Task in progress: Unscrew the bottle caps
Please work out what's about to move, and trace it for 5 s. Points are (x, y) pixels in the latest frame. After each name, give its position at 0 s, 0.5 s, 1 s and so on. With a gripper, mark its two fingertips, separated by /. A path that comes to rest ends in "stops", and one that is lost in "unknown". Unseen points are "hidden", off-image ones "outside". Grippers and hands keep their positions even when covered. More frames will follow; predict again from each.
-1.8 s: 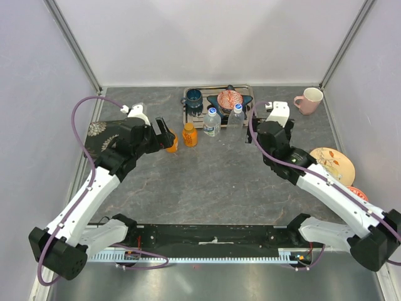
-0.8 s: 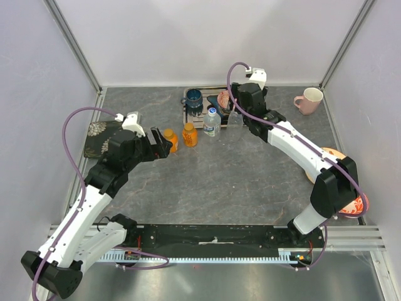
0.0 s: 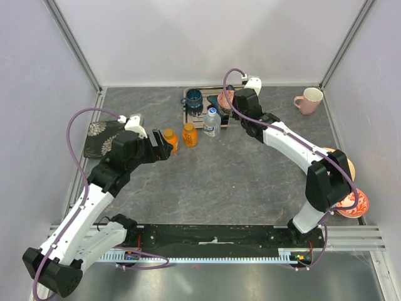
clear plastic bottle: (236, 121) (237, 123) (226, 139) (206, 156) (196, 157) (192, 157) (196, 151) (196, 147) stops
blue and white bottle cap: hidden hidden hidden (228, 131) (218, 130) (214, 129) (215, 124) (214, 120) (212, 119) stops
robot's left gripper: (153, 148)/(172, 146) (153, 143)/(172, 140) (183, 119)/(194, 131) (201, 132)/(203, 152) (209, 140)/(209, 160) (210, 146)/(210, 161) (210, 138)/(218, 153) (201, 129)/(215, 142) stops
robot's right gripper: (237, 108)/(244, 108) (247, 103)/(254, 104) (239, 122)/(244, 120) (225, 132)/(228, 130) (210, 133)/(212, 130) (208, 133)/(211, 129) (223, 108)/(236, 103) (216, 112)/(229, 111) (208, 116)/(218, 115) stops

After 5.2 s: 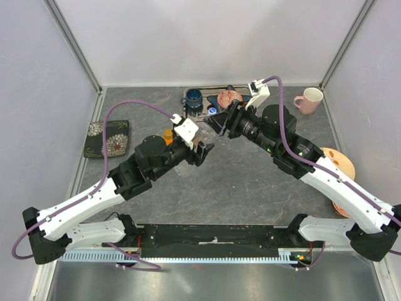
clear plastic bottle: (194, 148) (194, 148) (194, 149) (199, 159) (195, 174) (195, 179) (201, 163) (203, 150) (201, 149) stops
blue and white bottle cap: (210, 120) (210, 120) (210, 121) (214, 130) (216, 154) (218, 163) (222, 139) (220, 125) (218, 123) stops
robot's left gripper: (200, 131)/(214, 144) (200, 131)/(214, 144) (200, 132)/(214, 145) (213, 146)/(216, 162) (218, 172)/(206, 188) (216, 180)/(202, 194) (219, 152)/(218, 170) (212, 132)/(224, 148) (207, 130)/(221, 144) stops
robot's right gripper: (206, 118)/(216, 117) (208, 117)/(214, 116) (209, 118)/(213, 118) (210, 131)/(213, 127) (214, 162)/(213, 154) (214, 171)/(212, 163) (220, 139)/(228, 119) (216, 113)/(231, 109) (218, 114)/(230, 112) (215, 116)/(225, 114) (215, 119)/(222, 118)

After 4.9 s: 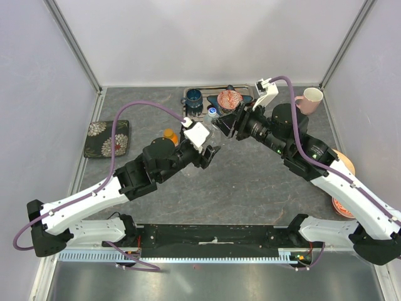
clear plastic bottle: (200, 149) (201, 151) (204, 161) (199, 176) (199, 181) (203, 171) (205, 156) (207, 150) (200, 146) stops
blue and white bottle cap: (216, 123) (217, 125) (222, 135) (220, 159) (220, 168) (223, 151) (222, 133) (224, 128) (217, 122) stops
robot's left gripper: (207, 132)/(220, 146) (208, 135)/(221, 149) (222, 151)/(221, 169) (222, 175)/(208, 191) (221, 181)/(205, 196) (224, 163)/(217, 181) (219, 146)/(221, 163) (216, 136)/(227, 152) (206, 129)/(219, 143) stops
robot's right gripper: (214, 119)/(223, 117) (218, 121)/(220, 121) (217, 135)/(219, 131) (217, 164)/(216, 157) (216, 174)/(213, 166) (217, 163)/(216, 145) (215, 137)/(223, 119) (215, 112)/(229, 108) (217, 112)/(231, 111) (215, 116)/(225, 115) (217, 118)/(218, 118)

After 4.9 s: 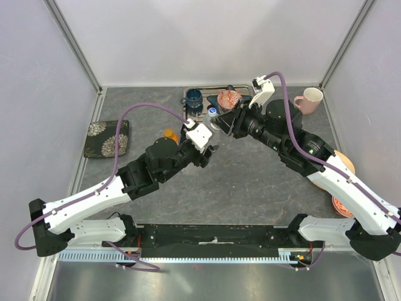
clear plastic bottle: (199, 147) (200, 156) (200, 165) (198, 176) (197, 178) (199, 170) (202, 163) (203, 156) (207, 146) (202, 140) (201, 140)
blue and white bottle cap: (216, 124) (217, 133) (219, 142) (220, 158) (219, 163) (221, 152) (223, 142) (222, 132) (223, 121) (217, 115) (215, 114)
robot's left gripper: (205, 131)/(218, 145) (204, 134)/(217, 149) (219, 154)/(216, 173) (220, 172)/(207, 188) (220, 173)/(205, 189) (220, 165)/(209, 181) (221, 157)/(214, 173) (220, 147)/(218, 163) (216, 132)/(225, 149) (206, 123)/(220, 137) (206, 124)/(220, 137)
robot's right gripper: (216, 118)/(219, 118) (213, 122)/(216, 122) (215, 141)/(216, 136) (217, 161)/(216, 154) (217, 165)/(215, 158) (217, 155)/(217, 146) (216, 154)/(218, 136) (217, 132)/(226, 115) (225, 105)/(240, 101) (218, 107)/(233, 106) (214, 111)/(228, 109)

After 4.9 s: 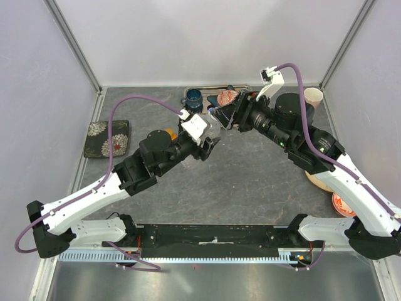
clear plastic bottle: (200, 140) (201, 141) (201, 142) (201, 142) (200, 146) (199, 160) (196, 168) (195, 167) (193, 161) (175, 155) (170, 154)
blue and white bottle cap: (215, 114) (215, 116) (216, 117) (216, 117) (215, 121) (218, 137) (218, 149) (228, 145) (258, 108) hidden hidden
robot's left gripper: (206, 123)/(220, 137) (206, 124)/(220, 138) (206, 126)/(220, 139) (206, 126)/(220, 140) (206, 128)/(219, 142) (221, 149)/(218, 169) (216, 168)/(203, 185) (216, 162)/(205, 178) (208, 148)/(206, 165) (183, 140)/(190, 156) (180, 143)/(188, 157)
robot's right gripper: (214, 110)/(229, 108) (213, 114)/(223, 112) (210, 114)/(224, 112) (214, 112)/(221, 111) (214, 115)/(218, 113) (216, 136)/(217, 130) (215, 159)/(212, 151) (218, 148)/(217, 141) (245, 119)/(250, 118) (238, 166)/(243, 165) (237, 167)/(242, 167)

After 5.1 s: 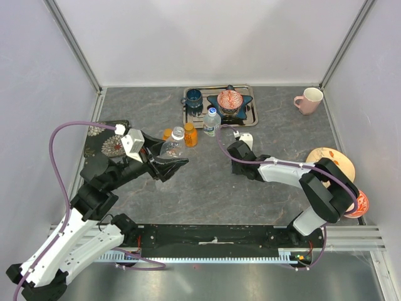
clear plastic bottle: (169, 155) (170, 155) (187, 156) (196, 156) (198, 156) (199, 156) (230, 132) hidden hidden hidden hidden
robot's left gripper: (180, 143)/(188, 157) (180, 143)/(189, 157) (195, 142)/(203, 154) (211, 145)/(215, 159) (213, 144)/(217, 158) (213, 142)/(218, 157) (182, 130)/(198, 146) (148, 135)/(168, 148) (152, 139)/(172, 151) (155, 140)/(175, 151) (158, 141)/(177, 152)
robot's right gripper: (236, 167)/(241, 167) (230, 166)/(245, 166) (234, 116)/(250, 115) (213, 129)/(225, 123) (212, 132)/(219, 128) (212, 132)/(216, 130) (235, 110)/(241, 109) (265, 113)/(273, 113) (265, 114)/(272, 115) (263, 110)/(269, 111) (258, 110)/(267, 112)

